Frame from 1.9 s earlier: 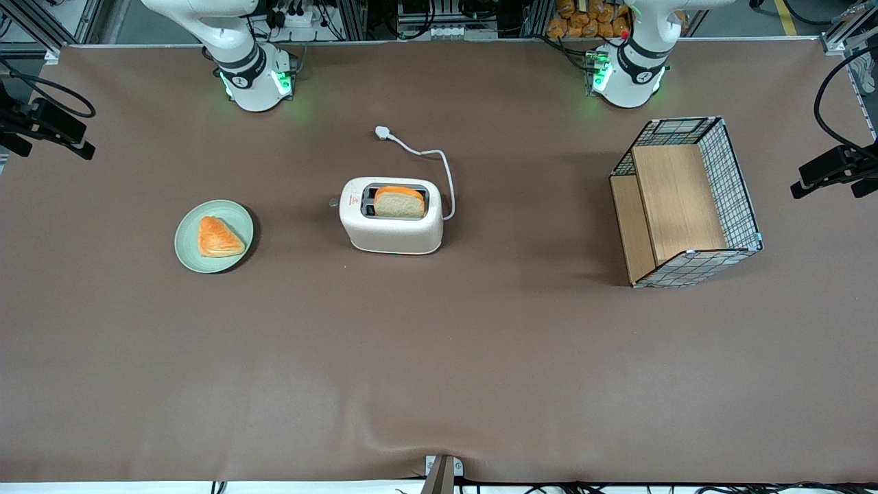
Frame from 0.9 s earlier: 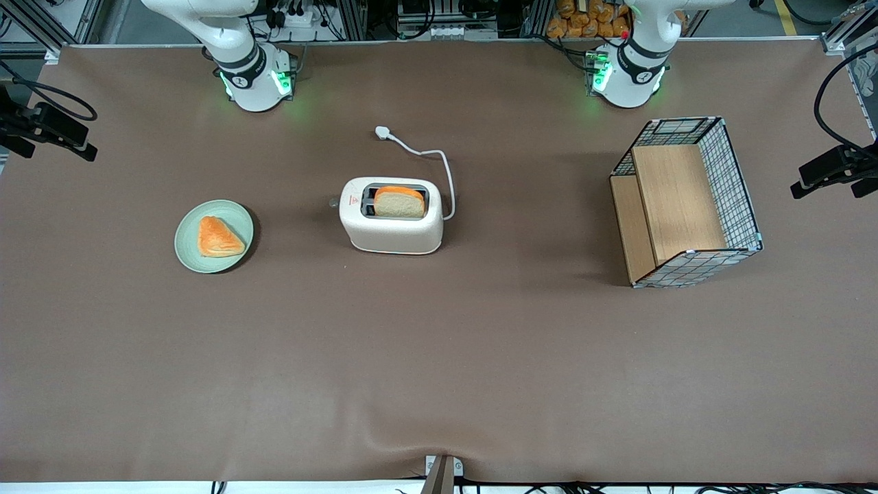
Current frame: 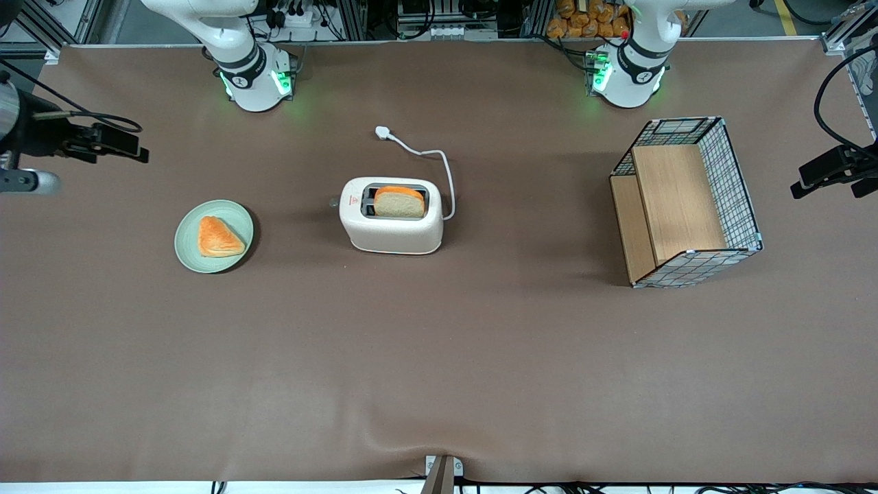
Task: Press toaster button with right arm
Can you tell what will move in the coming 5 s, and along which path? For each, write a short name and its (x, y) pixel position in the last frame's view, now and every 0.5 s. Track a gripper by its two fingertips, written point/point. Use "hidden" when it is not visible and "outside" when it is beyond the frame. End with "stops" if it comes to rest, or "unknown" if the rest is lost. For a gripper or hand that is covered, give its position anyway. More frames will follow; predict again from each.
gripper: (100, 158)/(148, 157) (176, 171)/(218, 166) (240, 193)/(275, 189) (285, 194)/(314, 192) (324, 195)/(327, 195) (333, 198)/(334, 198) (335, 201)/(337, 202) (338, 205)/(339, 205) (339, 209)/(340, 209) (339, 209)/(341, 210) (332, 210)/(336, 210)

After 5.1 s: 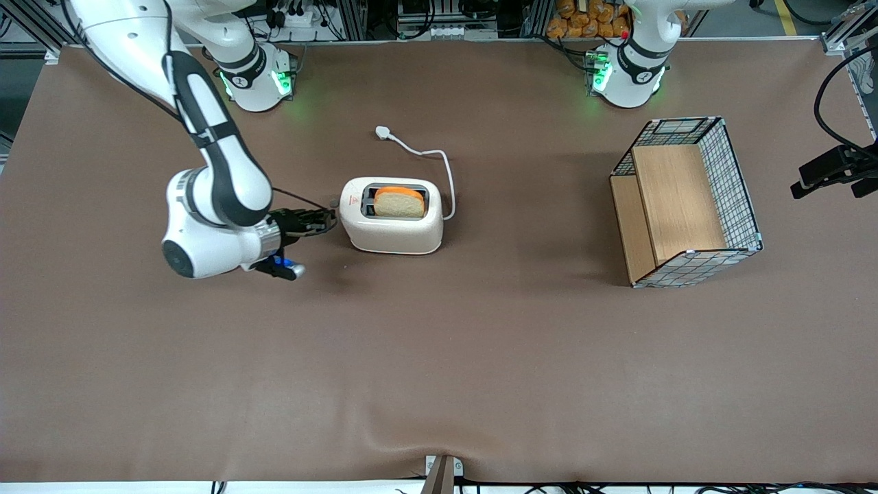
gripper: (327, 212)/(334, 213) (271, 225)/(300, 230) (214, 236)/(250, 239) (123, 225)/(168, 227) (78, 191)/(128, 191) (54, 169)/(107, 169) (52, 169)/(106, 169) (51, 169)/(104, 169) (43, 168)/(98, 169) (41, 167)/(95, 168) (20, 164)/(75, 167)

